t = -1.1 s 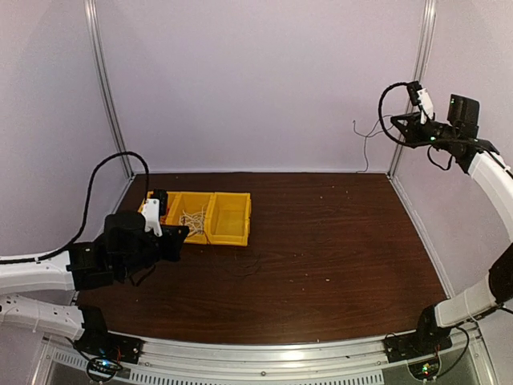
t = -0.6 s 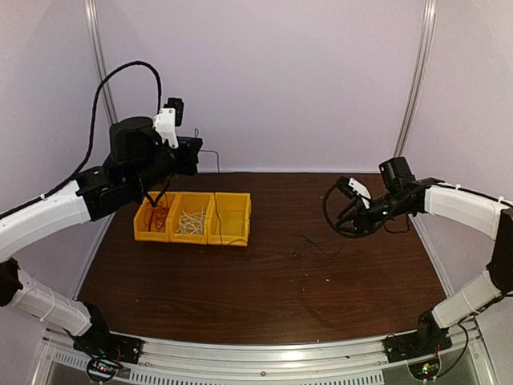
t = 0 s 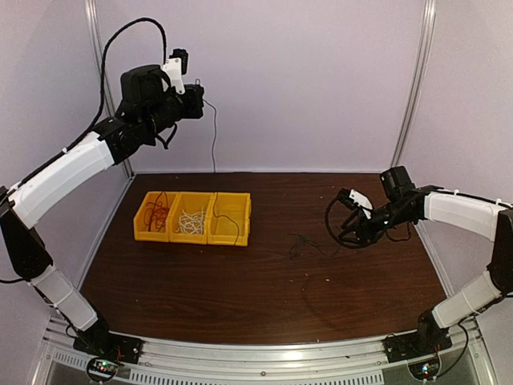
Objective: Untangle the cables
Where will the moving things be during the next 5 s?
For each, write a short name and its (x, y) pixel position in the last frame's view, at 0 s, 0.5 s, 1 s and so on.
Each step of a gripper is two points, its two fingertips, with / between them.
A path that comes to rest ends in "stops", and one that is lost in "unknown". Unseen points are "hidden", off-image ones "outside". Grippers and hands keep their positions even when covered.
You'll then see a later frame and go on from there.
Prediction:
thin black cable: (216, 176) (217, 149) (228, 217) (228, 152) (226, 167) (214, 167) (227, 208) (229, 220) stops
robot's left gripper: (202, 90)/(202, 90) (212, 71)/(212, 71) (213, 146)/(213, 146) (212, 80)/(212, 80) (208, 85)/(209, 85) (206, 105)/(206, 105) (237, 170)/(237, 170) (233, 205)/(233, 205) (226, 196)/(238, 196) (213, 182)/(227, 181) (243, 197)/(253, 199)
robot's right gripper: (339, 238)/(342, 228) (339, 239)/(342, 228) (338, 242)/(342, 231) (338, 242)/(342, 231) (339, 242)/(342, 231) (338, 243)/(342, 233) (338, 245)/(342, 235) (338, 247)/(342, 237) (339, 249)/(345, 238) (338, 245)/(348, 235) (334, 233)/(343, 224)

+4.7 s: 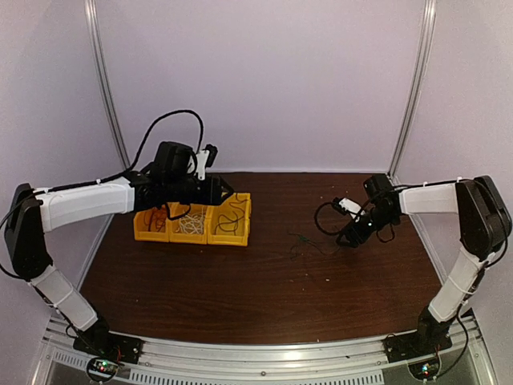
thin dark green cable: (309, 246) (310, 246) (311, 233) (296, 215) (275, 210) (259, 213) (248, 215) (239, 216) (232, 218) stops
robot's left gripper: (221, 191)/(233, 192) (251, 201)/(261, 205) (267, 221)/(275, 226) (280, 212)/(288, 221) (278, 207)/(283, 212) (279, 202)/(285, 207) (255, 189)/(256, 189) (247, 191)/(247, 191) (248, 192)/(248, 192) (234, 211)/(234, 211) (225, 212)/(236, 214)
robot's right gripper: (338, 242)/(348, 232) (334, 235)/(340, 230) (330, 221)/(330, 221) (301, 177)/(301, 177) (276, 177)/(276, 177) (266, 181)/(266, 181) (266, 189)/(268, 180) (289, 199)/(292, 189) (294, 204)/(296, 194) (294, 207)/(297, 196) (298, 203)/(301, 192)

